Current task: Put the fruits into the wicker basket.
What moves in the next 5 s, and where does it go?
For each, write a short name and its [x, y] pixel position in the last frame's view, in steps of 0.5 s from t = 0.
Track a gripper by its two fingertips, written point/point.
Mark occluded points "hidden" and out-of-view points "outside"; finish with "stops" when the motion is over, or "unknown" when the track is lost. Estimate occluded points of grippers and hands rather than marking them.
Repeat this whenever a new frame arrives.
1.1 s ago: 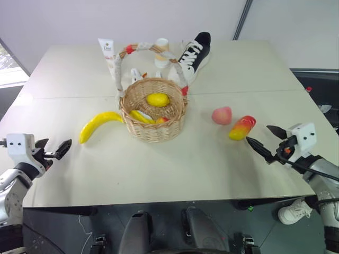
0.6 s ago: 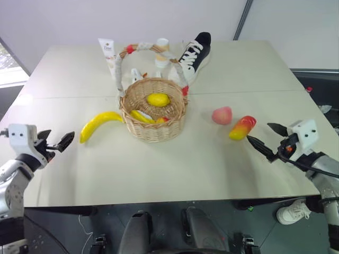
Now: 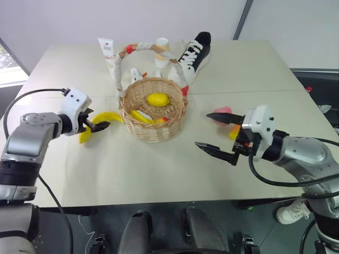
yellow banana: [99, 122] [99, 122] [117, 110] [141, 94] [155, 108] [155, 109] [154, 108] [154, 107] [156, 107] [155, 107] [151, 107]
pink peach: [222, 115] [222, 115] [223, 116] [223, 116] [226, 117] [225, 116] [218, 112] [179, 103] [158, 103] [158, 108] [155, 108]
red and yellow mango: [242, 128] [242, 128] [243, 128] [244, 128] [246, 129] [244, 129] [243, 128] [246, 129] [250, 129] [248, 129] [241, 126]
left gripper: [110, 123]/[94, 111] [109, 124]/[99, 114] [126, 109]/[117, 101] [148, 93]/[140, 84] [162, 105]/[150, 87] [164, 125]/[154, 105] [150, 122]/[138, 105] [135, 117]/[121, 101] [141, 117]/[127, 100] [162, 121]/[149, 103] [181, 129]/[170, 109]
right gripper: [194, 142]/[206, 115] [192, 147]/[204, 120] [190, 140]/[203, 114] [188, 133]/[202, 109] [211, 121]/[229, 104] [219, 116]/[237, 106] [212, 117]/[224, 104] [173, 109]/[184, 94] [178, 112]/[190, 92] [223, 118]/[235, 106] [240, 118]/[250, 124]

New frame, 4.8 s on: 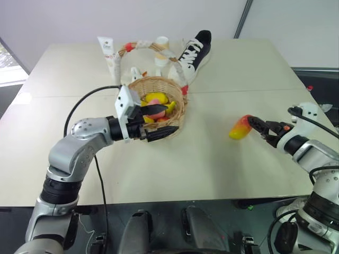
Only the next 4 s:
yellow banana: [151, 107] [151, 107] [151, 107] [150, 107] [151, 107] [148, 107] [161, 104] [209, 91] [247, 91]
pink peach: [155, 108] [155, 108] [155, 108] [154, 108] [155, 108] [152, 108] [163, 106] [207, 94] [244, 92]
red and yellow mango: [242, 127] [239, 125] [228, 119] [160, 102] [141, 102] [137, 102] [149, 98] [197, 81] [240, 79]
wicker basket: [154, 105] [154, 105] [153, 105] [152, 104] [153, 105] [150, 105] [162, 101] [210, 86] [251, 85]
yellow lemon: [156, 98] [156, 98] [156, 98] [155, 98] [156, 98] [154, 97] [167, 94] [216, 83] [258, 85]
yellow and white fruit: [142, 116] [142, 116] [142, 116] [141, 116] [142, 116] [139, 116] [149, 112] [191, 93] [230, 87]
left gripper: [179, 128]/[168, 107] [183, 131]/[173, 111] [173, 130]/[161, 110] [138, 121]/[124, 104] [134, 119]/[120, 102] [141, 118]/[127, 102] [147, 118]/[133, 104] [152, 118]/[139, 103] [158, 116]/[147, 102]
right gripper: [248, 117]/[257, 123] [229, 119]/[240, 126] [222, 120]/[231, 120] [157, 112]/[165, 98] [142, 106]/[153, 80] [167, 107]/[182, 87] [186, 89]/[195, 85] [237, 79]/[242, 79] [270, 86]/[275, 88]

